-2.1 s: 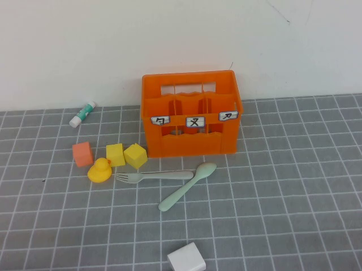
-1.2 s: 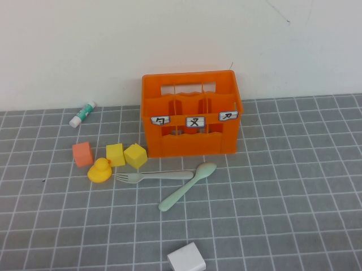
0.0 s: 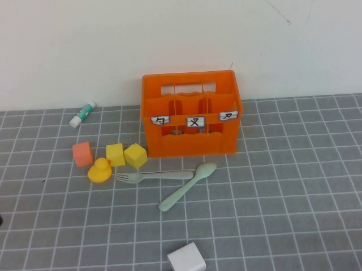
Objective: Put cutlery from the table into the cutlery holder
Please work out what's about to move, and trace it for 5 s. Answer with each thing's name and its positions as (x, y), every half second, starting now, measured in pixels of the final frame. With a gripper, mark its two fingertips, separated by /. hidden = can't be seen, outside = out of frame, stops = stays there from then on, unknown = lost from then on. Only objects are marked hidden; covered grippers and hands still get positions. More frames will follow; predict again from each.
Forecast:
grey plastic fork: (154, 176) (154, 176) (154, 176) (154, 176) (154, 176) (154, 176) (154, 176) (154, 188) (152, 124) (142, 35) (146, 51)
pale green plastic spoon: (189, 185) (189, 185) (189, 185) (189, 185) (189, 185) (189, 185) (189, 185) (197, 200) stops
robot's left gripper: (2, 218)/(2, 218) (46, 153)/(46, 153) (89, 159)/(94, 173) (140, 155)/(146, 173) (150, 170)/(155, 185) (158, 176)/(161, 190) (164, 179)/(167, 192) (158, 208)/(159, 212) (168, 129)/(172, 133) (148, 44)/(154, 43) (160, 60)/(165, 60)

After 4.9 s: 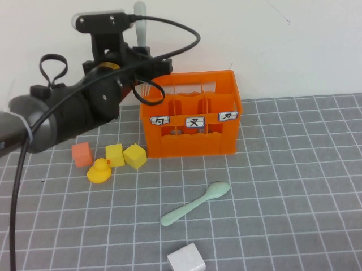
grey plastic fork: (143, 50) (162, 57) (194, 44) (196, 75) (200, 107) (193, 109) (186, 110) stops
robot's left gripper: (157, 57)/(163, 56) (176, 65)/(181, 65) (207, 50)/(212, 51) (208, 81)/(213, 81) (202, 71)/(216, 72) (230, 88)/(230, 88) (193, 69)/(193, 69) (71, 62)/(71, 62) (50, 116)/(50, 116) (65, 164)/(65, 164) (52, 160)/(52, 160)

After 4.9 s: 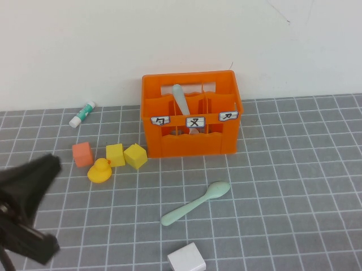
robot's left gripper: (62, 166)/(62, 166) (12, 175)/(12, 175) outside outside outside stops

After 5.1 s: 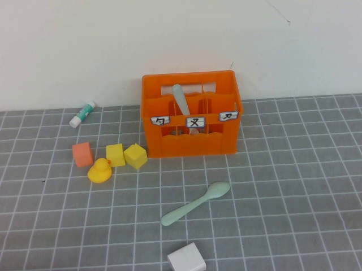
pale green plastic spoon: (196, 203) (196, 203) (196, 203) (196, 203) (196, 203) (196, 203) (196, 203) (199, 207) (199, 208) (178, 177) (141, 125)
robot's right gripper: outside outside (330, 199)/(330, 199) (232, 190)/(232, 190) (191, 207)/(182, 192) (190, 232)/(174, 212) (182, 227)/(171, 206) (180, 227)/(175, 214) (177, 222)/(174, 213) (139, 192)/(141, 181) (83, 109)/(89, 98)

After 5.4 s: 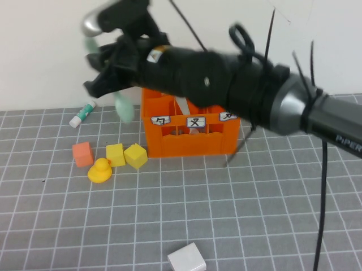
pale green plastic spoon: (109, 80) (138, 61) (154, 78) (160, 112) (161, 124) stops
robot's right gripper: (97, 57)/(108, 51) (135, 21)/(146, 17) (145, 65)/(155, 61) (138, 48)/(157, 40) (222, 54)/(222, 53) (331, 144)/(331, 144) (346, 236)/(346, 236) outside outside outside outside

